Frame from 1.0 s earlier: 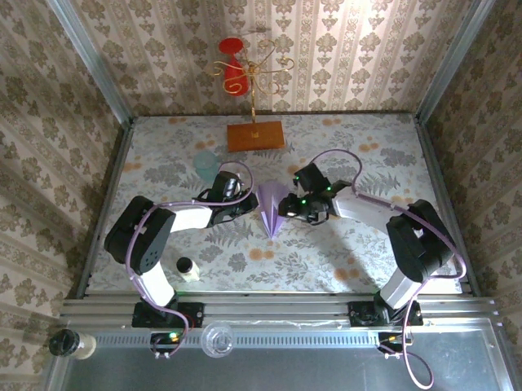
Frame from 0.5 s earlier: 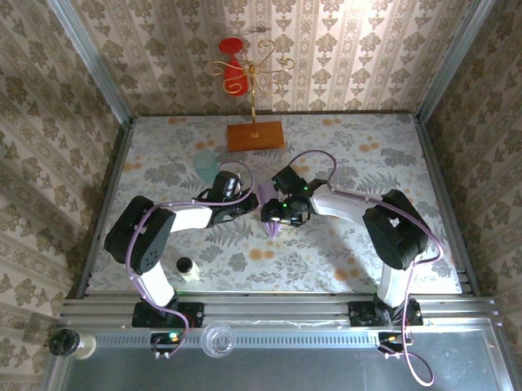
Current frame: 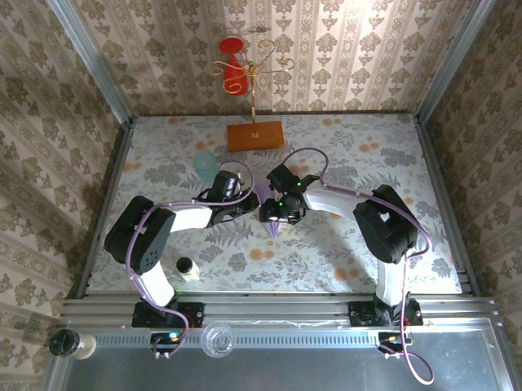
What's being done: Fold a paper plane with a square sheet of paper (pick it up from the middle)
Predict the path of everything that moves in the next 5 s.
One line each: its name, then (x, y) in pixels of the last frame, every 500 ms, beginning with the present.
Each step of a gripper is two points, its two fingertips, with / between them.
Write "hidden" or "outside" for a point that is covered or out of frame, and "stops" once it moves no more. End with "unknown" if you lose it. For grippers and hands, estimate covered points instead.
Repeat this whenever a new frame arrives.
purple paper plane: (272, 206) (272, 207) (273, 208) (274, 208) (275, 209) (277, 209) (279, 209) (281, 208) (283, 205) stops
robot's left gripper: (258, 201)/(258, 201) (258, 201)/(258, 201) (259, 201)/(259, 201) (258, 202)/(259, 201) (239, 198)/(249, 193) (234, 201)/(246, 196) (226, 203)/(244, 196) (216, 205)/(240, 198) stops
robot's right gripper: (265, 219)/(279, 219) (267, 217)/(282, 217) (266, 218)/(278, 217) (274, 218)/(281, 218) (274, 220)/(283, 220) (276, 220)/(286, 220) (279, 220)/(286, 220) (280, 220)/(289, 220) (285, 219)/(287, 219) (286, 213)/(288, 213) (285, 219)/(290, 219)

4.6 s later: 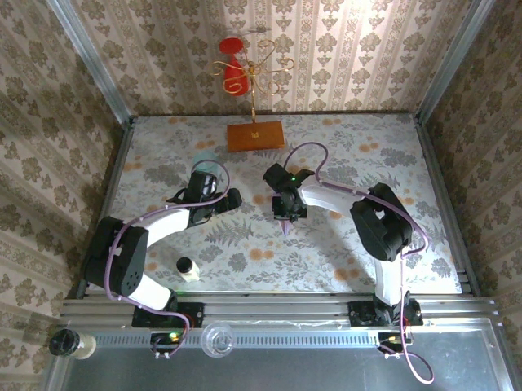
purple paper plane: (285, 205) (286, 206) (289, 200) (298, 171) stops
robot's left gripper: (212, 205)/(236, 198) (213, 206)/(237, 198) (212, 206)/(236, 199) (211, 204)/(235, 196) (212, 202)/(236, 194) (212, 202)/(236, 195) (209, 201)/(233, 194) (183, 187)/(209, 179) (143, 193)/(172, 184) (144, 193)/(172, 187) (153, 184)/(181, 182)
robot's right gripper: (286, 215)/(289, 215) (285, 220)/(290, 220) (292, 213)/(294, 212) (298, 181)/(300, 181) (296, 180)/(302, 180) (294, 180)/(305, 179) (294, 179)/(307, 178) (305, 157)/(326, 159) (366, 168)/(396, 178) (363, 180)/(392, 187) (354, 184)/(382, 187)

